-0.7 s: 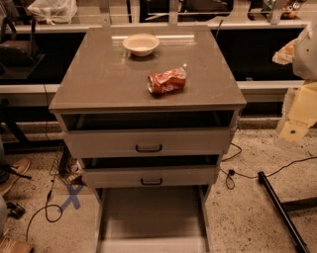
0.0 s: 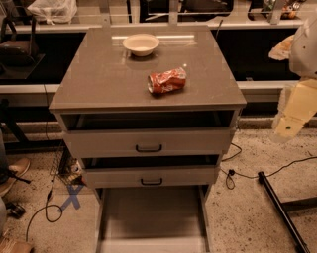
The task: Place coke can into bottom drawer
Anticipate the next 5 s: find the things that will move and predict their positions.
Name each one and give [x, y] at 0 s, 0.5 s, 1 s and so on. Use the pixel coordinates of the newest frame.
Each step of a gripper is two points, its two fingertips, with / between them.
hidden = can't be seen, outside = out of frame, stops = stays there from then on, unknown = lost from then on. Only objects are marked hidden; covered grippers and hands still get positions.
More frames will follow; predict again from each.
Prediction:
red coke can: [167, 81] [167, 81] [167, 81] [167, 81] [167, 81] [167, 81] [167, 81] [166, 81] [171, 82] [184, 89] [199, 115]
robot gripper with yellow fingers: [278, 139]/[270, 55] [231, 117]/[221, 44] [183, 95]/[172, 34] [169, 100]/[162, 48] [165, 103]/[161, 55] [170, 102]/[166, 58] [172, 99]/[169, 62] [172, 93]/[171, 70] [178, 92]/[177, 74] [189, 101]/[189, 80] [203, 128]/[204, 105]

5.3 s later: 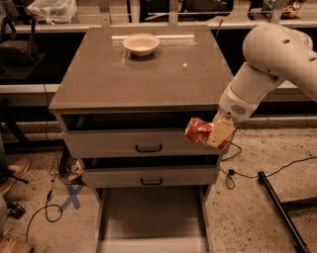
red coke can: [208, 134] [210, 141] [209, 168] [202, 188] [195, 196] [194, 197] [189, 202] [183, 208] [177, 216] [171, 219] [165, 222]
robot gripper with yellow fingers: [211, 146]/[212, 125] [212, 154]/[215, 132] [208, 181]/[212, 160] [199, 199]/[204, 180] [192, 206]/[195, 189] [191, 208]/[194, 191] [186, 212]/[189, 196] [180, 217]/[182, 204] [174, 224]/[176, 212] [168, 226]/[169, 215] [162, 229]/[163, 218]

